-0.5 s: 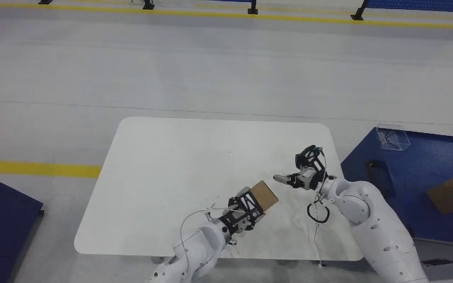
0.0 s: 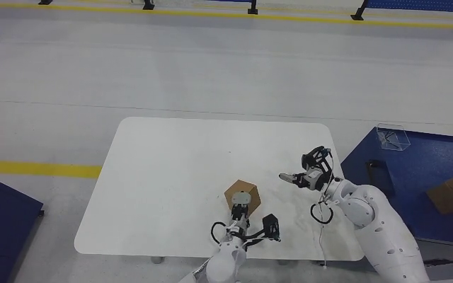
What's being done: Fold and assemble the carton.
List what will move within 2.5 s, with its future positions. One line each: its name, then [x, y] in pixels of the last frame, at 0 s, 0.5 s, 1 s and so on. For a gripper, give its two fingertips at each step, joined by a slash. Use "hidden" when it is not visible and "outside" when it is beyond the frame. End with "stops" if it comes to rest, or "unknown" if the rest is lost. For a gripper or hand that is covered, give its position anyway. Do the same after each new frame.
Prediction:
robot's left gripper: [243, 192]/[248, 214] [254, 201]/[257, 235] [255, 178]/[273, 203] [262, 185]/[263, 186] [260, 186]/[261, 187] [258, 188]/[258, 189]

